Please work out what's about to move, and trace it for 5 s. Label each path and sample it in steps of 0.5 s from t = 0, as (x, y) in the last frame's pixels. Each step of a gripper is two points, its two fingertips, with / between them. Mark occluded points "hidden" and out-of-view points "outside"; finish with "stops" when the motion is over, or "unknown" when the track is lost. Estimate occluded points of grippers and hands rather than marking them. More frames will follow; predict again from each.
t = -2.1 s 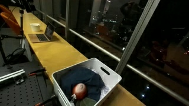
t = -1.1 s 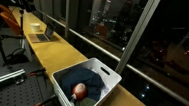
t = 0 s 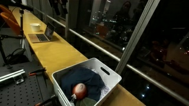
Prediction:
white plastic bin: (86, 86) (86, 86) (86, 86) (86, 86) (86, 86) (81, 83) (77, 80) (76, 78) stops
navy cloth: (82, 84) (82, 84) (82, 84) (82, 84) (81, 85) (76, 80) (69, 71) (65, 54) (64, 37) (59, 27) (55, 17)
plush radish with green leaves: (82, 96) (82, 96) (82, 96) (82, 96) (84, 94) (78, 89) (72, 82) (67, 81) (66, 86) stops
lavender patterned cloth: (96, 85) (96, 85) (96, 85) (96, 85) (97, 86) (92, 81) (87, 75) (81, 66) (75, 54) (69, 44) (64, 35)
pale green towel: hidden hidden hidden hidden hidden hidden hidden hidden (57, 55) (53, 46) (50, 37)
gripper: (66, 14)/(59, 15) (81, 33)/(74, 32) (91, 59)/(84, 53) (92, 76)/(85, 69) (87, 88)/(81, 80) (83, 83)/(80, 79) (73, 70)/(73, 70) (71, 52)/(71, 52) (70, 22)/(70, 22) outside (59, 4)/(59, 4)

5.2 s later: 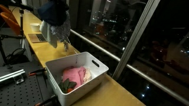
navy cloth: (53, 13) (48, 16) (55, 20) (59, 31) (61, 48) (61, 55) stops
lavender patterned cloth: (61, 31) (55, 32) (61, 35) (64, 45) (65, 51) (65, 52) (65, 52) (65, 52) hidden hidden hidden
pale green towel: (48, 33) (42, 34) (49, 37) (52, 47) (51, 55) (50, 58) stops
gripper: (58, 7)/(58, 7) (53, 11)/(53, 11) (59, 14)/(59, 14) (66, 28)/(66, 28) (66, 31)/(64, 31) (76, 30)/(70, 30) (86, 50)/(78, 47) (83, 67)/(77, 62) (79, 73)/(73, 67) (79, 75)/(74, 69) (78, 79)/(73, 74)

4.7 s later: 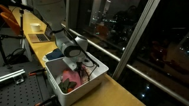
pink cloth: (74, 78) (73, 79) (73, 66) (73, 50) (73, 34) (59, 16) (52, 17) (52, 30) (53, 50) stops
cream patterned cloth: (84, 76) (83, 76) (81, 65) (79, 50) (77, 35) (61, 18) (54, 19) (52, 33) (50, 52) stops
gripper: (79, 77)/(73, 72) (78, 79)/(74, 75) (75, 74)/(75, 73) (78, 56)/(78, 56) (75, 28)/(75, 28) (59, 10)/(59, 10) (53, 11)/(53, 11) (57, 16)/(53, 15) (68, 19)/(60, 17) (74, 35)/(66, 33) (74, 54)/(66, 49)

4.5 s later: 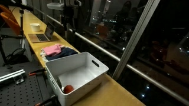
plush radish with green leaves: (66, 87) (66, 87) (66, 87) (66, 87) (66, 87) (66, 87) (65, 83) (64, 68) (63, 50) (63, 40) (64, 43)
gripper: (74, 34)/(66, 31) (74, 53)/(66, 48) (72, 70)/(65, 63) (67, 84)/(61, 76) (63, 96)/(58, 88) (62, 92)/(61, 89) (66, 83)/(66, 83) (71, 66)/(71, 66) (69, 40)/(68, 40) (68, 31)/(68, 31) (69, 33)/(68, 33)

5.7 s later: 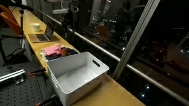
black camera on pole: (22, 15) (22, 15) (22, 15) (22, 15) (22, 15) (22, 15) (19, 14) (16, 14) stops
gripper: (74, 33)/(67, 33) (75, 32)/(67, 32) (75, 32)/(67, 32) (75, 32)/(67, 32) (72, 33)/(65, 33) (56, 40)/(49, 42) (49, 45)/(44, 47) (49, 43)/(44, 46) (53, 43)/(49, 47) (61, 42)/(57, 46) (66, 49)/(61, 51)

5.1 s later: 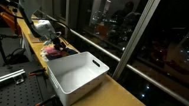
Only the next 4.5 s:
navy cloth: (61, 55) (60, 55) (58, 55) (56, 54) (55, 55) (54, 55) (54, 55) stops
plush radish with green leaves: (64, 53) (62, 52) (60, 52) (58, 51) (57, 47) (56, 43) (49, 34) (52, 28) (66, 29) (75, 25)
lavender patterned cloth: (65, 52) (64, 52) (63, 52) (63, 52) (62, 52) (61, 52) stops
pale green towel: (50, 58) (48, 57) (45, 57) (43, 56) stops
pink cloth: (53, 51) (51, 50) (50, 49) (48, 48) (49, 45) (50, 43) (48, 39) (52, 38) (64, 39) (72, 37)
cream patterned cloth: (50, 52) (49, 51) (47, 50) (46, 49) stops
gripper: (66, 51)/(62, 52) (66, 53)/(62, 54) (61, 52)/(60, 52) (57, 51)/(56, 51) (56, 49)/(56, 49) (61, 40)/(61, 40) (56, 29)/(56, 29) (55, 18)/(55, 19) (77, 25)/(76, 25) (84, 18)/(83, 19)

